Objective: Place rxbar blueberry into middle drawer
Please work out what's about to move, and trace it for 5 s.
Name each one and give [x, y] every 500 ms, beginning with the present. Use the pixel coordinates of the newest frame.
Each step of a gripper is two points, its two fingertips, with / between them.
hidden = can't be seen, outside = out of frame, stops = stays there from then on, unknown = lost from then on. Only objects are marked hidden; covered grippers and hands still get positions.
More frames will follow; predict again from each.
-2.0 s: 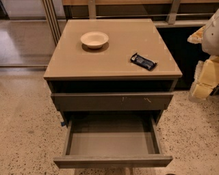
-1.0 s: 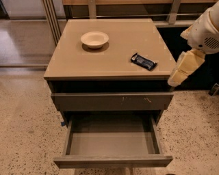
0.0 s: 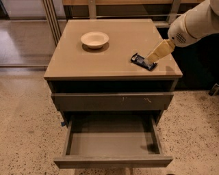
blue snack bar: [143, 62] [143, 62] [143, 62] [143, 62] [143, 62] [143, 62] [141, 63] [140, 62] [139, 62] [139, 62] [141, 63]
robot gripper: [146, 63]/[147, 56] [146, 66]/[147, 59] [142, 67]/[145, 60] [137, 69]/[142, 60] [133, 71]/[141, 59] [133, 71]/[143, 59] [133, 69]/[142, 59] [134, 64]/[140, 59] [135, 63]/[139, 59] [135, 64]/[139, 59] [137, 65]/[141, 59]

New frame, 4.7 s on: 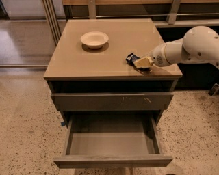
blue snack bar: [139, 63] [141, 64] [144, 65] [144, 69] [143, 82] [142, 101] [141, 119] [140, 120] [134, 126] [128, 132] [127, 136]
robot gripper: [134, 64]/[139, 59] [138, 66]/[142, 58] [142, 68]/[145, 57] [141, 74]/[144, 62] [141, 88]/[143, 75] [140, 106]/[142, 94] [140, 124]/[141, 113] [138, 125]/[139, 114] [132, 130]/[133, 119] [126, 136]/[127, 125] [125, 140]/[126, 129]

